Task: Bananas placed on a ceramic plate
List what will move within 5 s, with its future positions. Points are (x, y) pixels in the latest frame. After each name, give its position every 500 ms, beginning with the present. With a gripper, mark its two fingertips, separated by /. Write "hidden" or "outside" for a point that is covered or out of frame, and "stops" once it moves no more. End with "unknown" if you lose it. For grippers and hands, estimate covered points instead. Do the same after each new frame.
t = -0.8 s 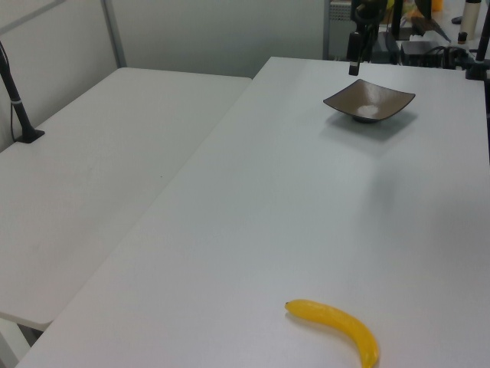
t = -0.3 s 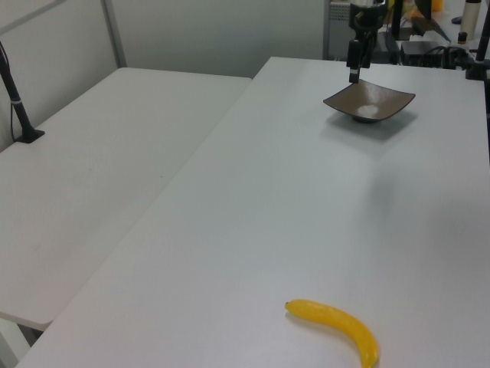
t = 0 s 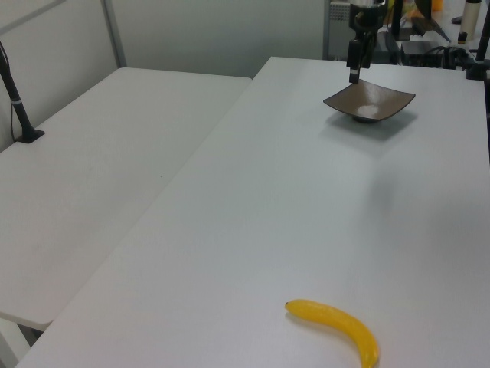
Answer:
yellow banana: (341, 325) (341, 325) (341, 325) (341, 325) (341, 325) (341, 325) (341, 325) (341, 325) (342, 325) (343, 327) (331, 291)
gripper: (365, 69)/(354, 83) (365, 69)/(354, 83) (361, 81)/(351, 95) (350, 113)/(337, 130) (345, 182)/(330, 203) (345, 248)/(325, 271) (352, 278)/(333, 304) (354, 300)/(336, 327) (357, 317)/(344, 341) (352, 325)/(346, 336) (334, 307)/(328, 316)

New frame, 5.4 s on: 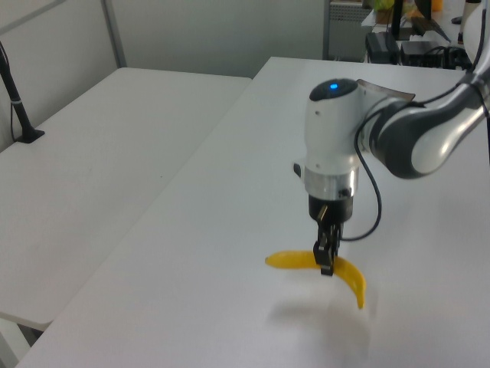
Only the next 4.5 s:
yellow banana: (322, 266) (321, 211) (325, 157) (339, 121) (354, 98) (362, 99) (367, 103) stops
gripper: (331, 266)/(327, 276) (327, 206)/(325, 215) (332, 154)/(330, 162) (345, 117)/(344, 124) (360, 95)/(357, 101) (371, 85)/(369, 91) (374, 76)/(369, 90) (372, 82)/(365, 96) (360, 79)/(351, 93) (361, 76)/(353, 90)

